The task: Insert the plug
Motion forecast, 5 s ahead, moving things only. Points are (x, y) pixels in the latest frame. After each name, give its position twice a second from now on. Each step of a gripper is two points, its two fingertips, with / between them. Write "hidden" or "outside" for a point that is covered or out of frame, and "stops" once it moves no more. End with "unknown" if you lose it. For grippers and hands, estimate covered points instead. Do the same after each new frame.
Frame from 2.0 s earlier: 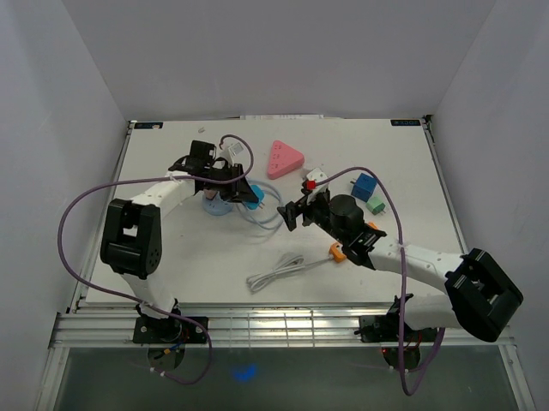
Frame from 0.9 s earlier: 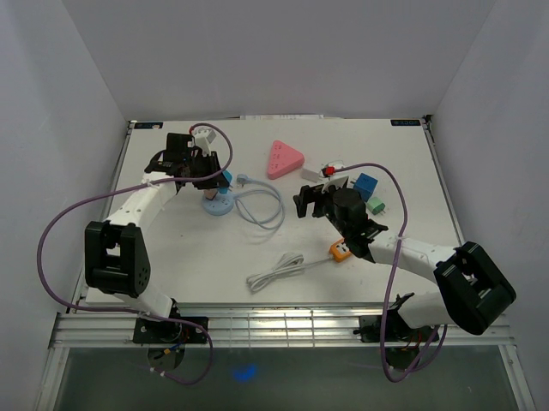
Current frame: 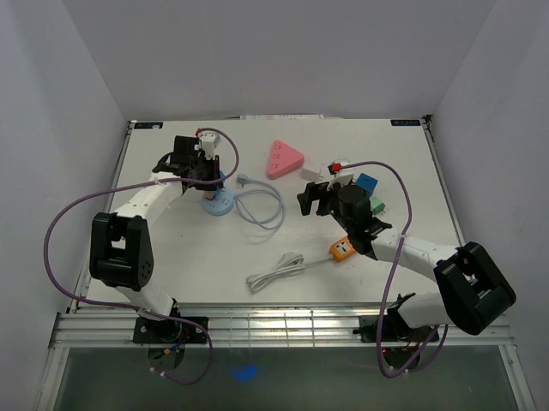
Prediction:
robot's left gripper: (217, 185)/(222, 185) (217, 188)/(222, 189) (216, 190)/(221, 191) (220, 191)/(225, 192) (219, 193)/(223, 195) (219, 195)/(223, 196) (220, 195)/(224, 197) (221, 196)/(226, 198) (225, 198)/(229, 200) (227, 196)/(231, 198) (230, 194)/(234, 196)

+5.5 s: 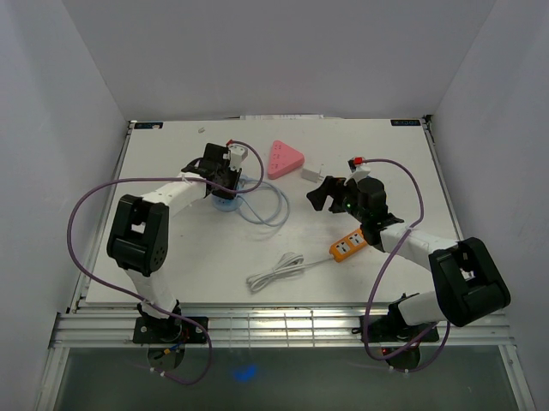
cyan plug adapter: hidden hidden hidden (230, 194) hidden hidden hidden (184, 176) hidden hidden hidden
round light blue power socket: (226, 199) (226, 199) (226, 199) (226, 199) (228, 194) (229, 193) (208, 188) (183, 182) stops
small peach plug: hidden hidden hidden hidden (220, 184) (220, 184) (200, 178) (175, 170) hidden hidden hidden
robot's left gripper: (231, 194)/(235, 196) (224, 199)/(237, 203) (222, 194)/(237, 198) (223, 180)/(238, 184) (278, 196)/(292, 200) (292, 215)/(304, 217) (267, 211)/(276, 210) (230, 201)/(242, 198) (246, 161)/(259, 159) (248, 157)/(263, 154) (253, 156)/(267, 151)
robot's right gripper: (308, 193)/(330, 192) (308, 194)/(329, 193) (307, 195)/(329, 194) (307, 195)/(328, 194) (318, 192)/(341, 196) (337, 185)/(361, 193) (336, 187)/(359, 195) (332, 190)/(354, 197) (329, 191)/(351, 197) (313, 171)/(334, 174) (296, 151)/(316, 152)

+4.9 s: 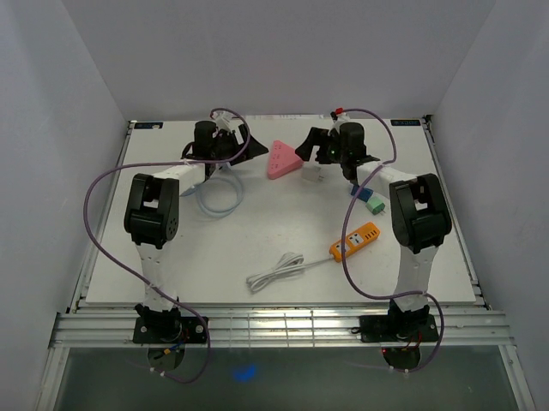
pink triangular power strip: (283, 159) (283, 159) (283, 165) (285, 178) (292, 201) (291, 213) (285, 213) stops
white plug adapter: (312, 173) (312, 173) (311, 178) (311, 189) (315, 199) stops
robot's left gripper: (253, 156)/(267, 150) (259, 154)/(271, 148) (267, 160)/(276, 152) (273, 183)/(284, 177) (283, 210)/(294, 208) (279, 216)/(291, 215) (269, 217)/(282, 217) (252, 215)/(265, 215) (247, 212)/(262, 212) (233, 205)/(250, 201) (232, 208)/(249, 203)
robot's right gripper: (297, 151)/(317, 152) (292, 143)/(309, 146) (286, 150)/(298, 153) (291, 171)/(299, 174) (293, 186)/(300, 187) (286, 195)/(294, 195) (275, 188)/(286, 188) (278, 183)/(293, 181) (295, 189)/(316, 185) (315, 182)/(337, 176) (314, 193)/(334, 183)

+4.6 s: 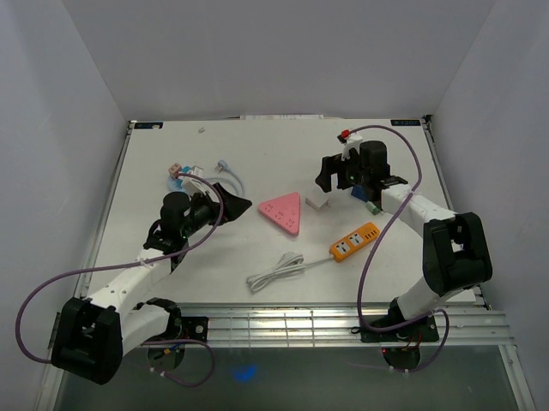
white plug adapter: (317, 200) (317, 200) (317, 200) (317, 196) (316, 191) (312, 190) (286, 203) (273, 212) (270, 212) stops
robot's left gripper: (234, 206)/(250, 202) (232, 205)/(249, 201) (234, 202)/(252, 200) (237, 204)/(255, 202) (238, 201)/(256, 198) (237, 195)/(255, 194) (249, 195)/(264, 192) (260, 202)/(273, 198) (267, 207)/(277, 203) (269, 212)/(276, 209) (271, 212)/(275, 210)
robot's right gripper: (316, 180)/(338, 173) (313, 196)/(332, 186) (309, 205)/(328, 192) (312, 208)/(328, 197) (315, 207)/(328, 198) (310, 196)/(324, 185) (282, 214)/(291, 198) (272, 220)/(280, 203) (269, 222)/(276, 205) (269, 222)/(276, 205) (267, 224)/(277, 200)

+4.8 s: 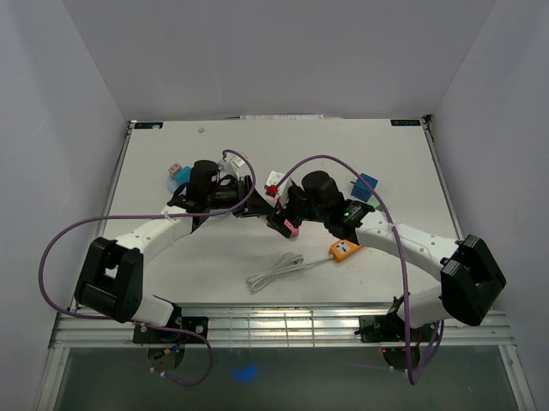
white plug adapter: (268, 212) (263, 210) (261, 208) (259, 205) (257, 203) (259, 207) (260, 207) (261, 207) (265, 207) stops
robot's left gripper: (271, 212)/(275, 210) (266, 209)/(271, 208) (253, 202)/(260, 203) (256, 191)/(263, 196) (258, 193)/(264, 199) (260, 198)/(266, 204) (260, 200)/(266, 206) (261, 201)/(267, 206) (262, 201)/(269, 206) stops
robot's right gripper: (267, 224)/(277, 200) (269, 220)/(282, 194) (299, 193)/(319, 177) (299, 196)/(319, 185) (310, 201)/(333, 195) (312, 198)/(335, 192) (313, 198)/(336, 193) (312, 199)/(335, 193) (310, 203)/(332, 198) (306, 200)/(327, 195) (297, 202)/(315, 201)

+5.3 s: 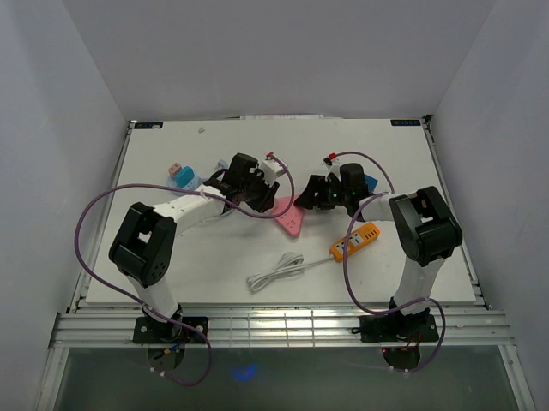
robot's left gripper: (267, 200)/(273, 205) (268, 199)/(274, 206) (271, 199)/(276, 206) (274, 197)/(279, 204) (274, 200)/(280, 206) (275, 199)/(280, 205) (265, 207)/(278, 220) (258, 189)/(277, 207) (236, 176)/(261, 186) stops
robot's right gripper: (294, 202)/(308, 202) (296, 202)/(304, 203) (298, 202)/(306, 203) (299, 201)/(307, 202) (299, 201)/(307, 202) (299, 201)/(307, 202) (294, 201)/(301, 201) (293, 202)/(300, 201) (292, 202)/(309, 201) (324, 183)/(347, 184) (355, 182)/(380, 189)

